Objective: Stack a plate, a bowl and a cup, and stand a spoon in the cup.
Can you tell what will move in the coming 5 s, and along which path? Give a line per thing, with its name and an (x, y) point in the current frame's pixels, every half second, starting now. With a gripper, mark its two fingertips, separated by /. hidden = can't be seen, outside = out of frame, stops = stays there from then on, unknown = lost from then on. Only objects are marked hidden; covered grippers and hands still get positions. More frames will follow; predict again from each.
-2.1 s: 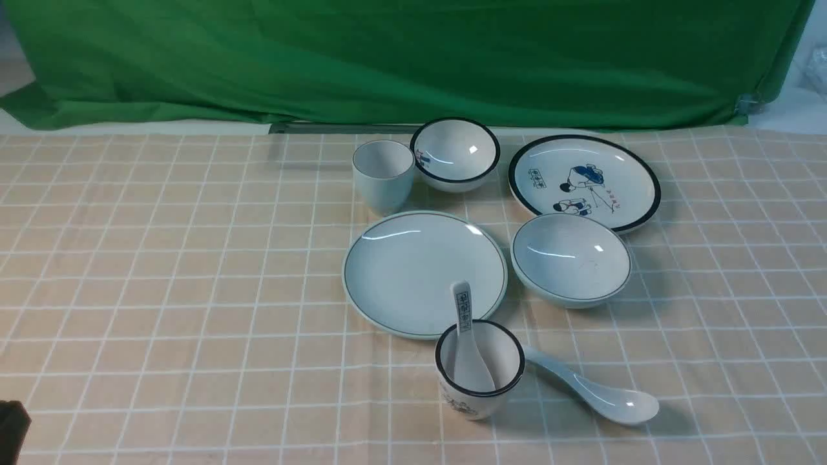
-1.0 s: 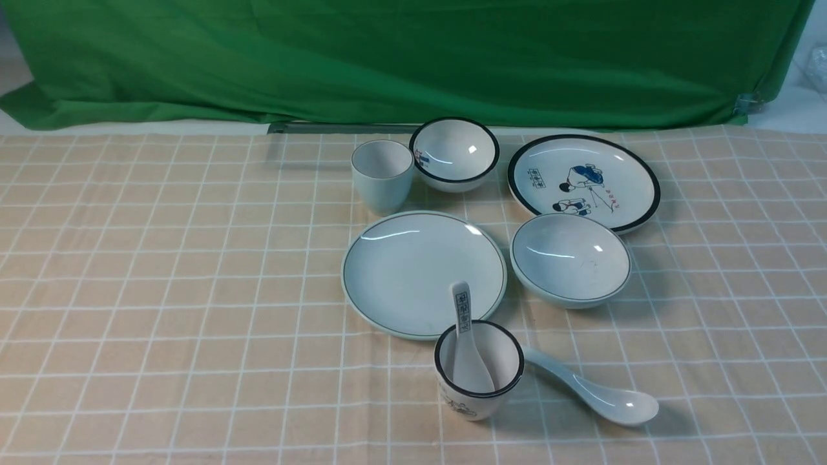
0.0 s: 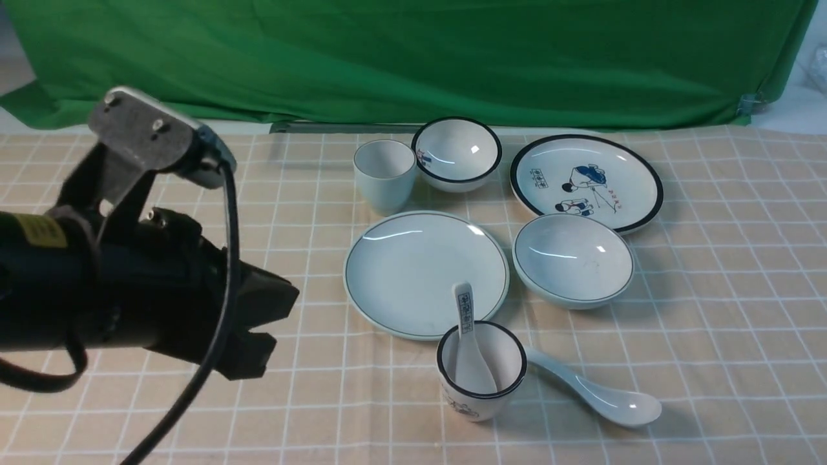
pale blue bowl: (571, 261) (571, 261) (571, 261) (572, 253) (548, 223) (461, 191) (442, 252) (441, 260) stops
robot's left gripper: (285, 296)/(285, 296) (234, 230)/(234, 230) (143, 319)/(143, 320) (139, 322)/(140, 323) (139, 334)/(139, 334) (138, 330)/(138, 330) (146, 349)/(147, 349) (147, 351)/(148, 352) (311, 257)/(311, 258) (382, 150)/(391, 172) (399, 165)/(406, 194)
robot's right gripper: outside (700, 313)/(709, 302) (567, 317)/(580, 267) (552, 322)/(557, 301) (536, 257)/(539, 250) (411, 233)/(414, 227) (416, 292)/(418, 286) (404, 282)/(419, 246) (534, 154)/(538, 149) (654, 263)/(657, 260) (734, 398)/(736, 394)

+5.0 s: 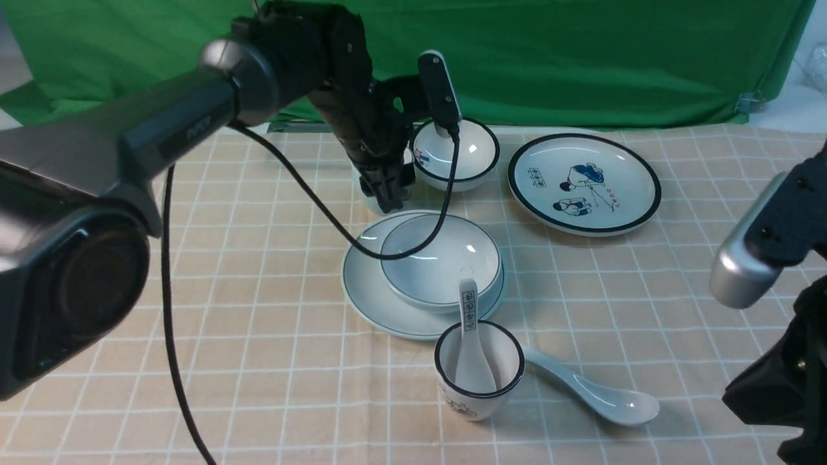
pale blue cup: (384, 177) (372, 161) (404, 208) (437, 254) stops
plain pale blue spoon: (598, 391) (598, 391) (598, 391) (598, 391) (598, 391) (598, 391) (604, 397) (595, 343) (531, 238) (442, 207) (424, 214)
robot's left gripper: (399, 165)/(406, 194) (386, 176)/(386, 179) (439, 265)/(439, 268) (455, 262)/(457, 272) (450, 176)/(468, 219) (339, 103)/(339, 103) (240, 180)/(241, 181) (241, 183)/(241, 184) (240, 179)/(240, 180) (242, 168)/(242, 168) (244, 169)/(244, 169)
robot's right gripper: (734, 398)/(736, 394) (769, 396)/(771, 391) (777, 397)/(781, 391) (768, 382)/(773, 373) (659, 383)/(684, 349) (544, 368)/(563, 341) (532, 376)/(549, 352) (573, 344)/(583, 333) (491, 134)/(509, 126) (394, 142)/(410, 134) (391, 190)/(420, 172)

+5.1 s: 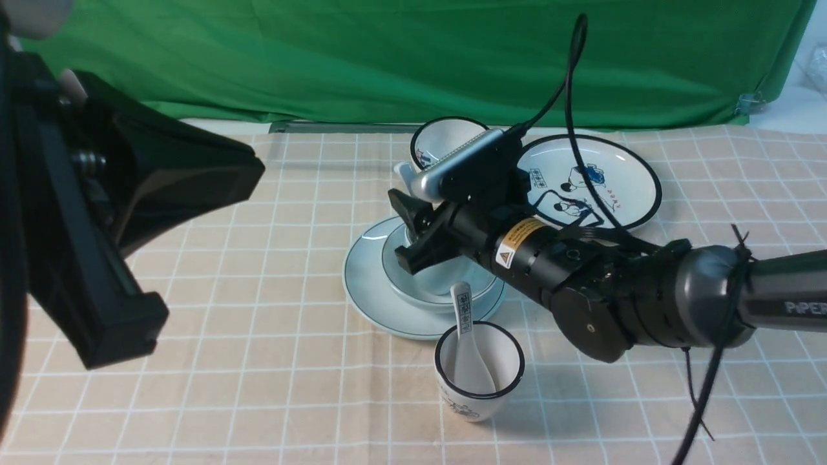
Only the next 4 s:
robot's left gripper: (244, 169)/(244, 169) (67, 227)/(67, 227) (177, 419)/(177, 419) outside outside outside (106, 395)/(107, 396) (13, 409)/(14, 409) (8, 405)/(9, 405)
robot's right gripper: (394, 194)/(429, 172) (556, 187)/(575, 173) (683, 316)/(691, 312) (807, 338)/(809, 337) outside outside outside stops

